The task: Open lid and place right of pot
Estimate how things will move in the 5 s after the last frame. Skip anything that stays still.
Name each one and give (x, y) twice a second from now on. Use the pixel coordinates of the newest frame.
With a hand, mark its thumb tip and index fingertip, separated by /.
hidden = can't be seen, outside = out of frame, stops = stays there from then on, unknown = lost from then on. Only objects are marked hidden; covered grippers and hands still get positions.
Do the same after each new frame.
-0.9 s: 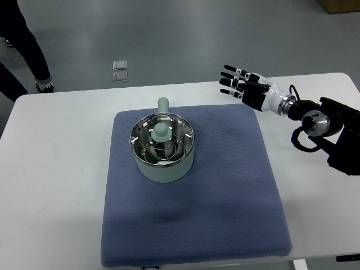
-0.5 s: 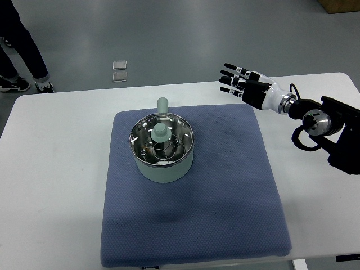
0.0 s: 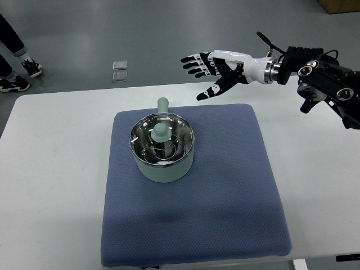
glass lid with green knob: (162, 139) (162, 139) (162, 139) (162, 139) (162, 139) (162, 139) (162, 138) (164, 137) (167, 120) (200, 109) (215, 125)
black and white robot hand: (197, 98)/(181, 60) (188, 117)/(148, 91) (183, 124)/(145, 107) (178, 131)/(141, 122) (173, 133)/(143, 129) (168, 132)/(149, 131) (168, 132)/(151, 131) (170, 130)/(154, 129) (173, 112)/(157, 110) (207, 100)/(191, 97) (220, 114)/(199, 95)

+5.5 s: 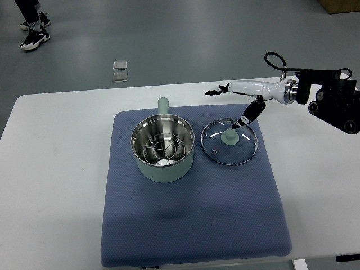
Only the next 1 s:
black and white robot hand: (233, 127)/(206, 93) (223, 98)/(224, 73) (235, 94)/(228, 74)

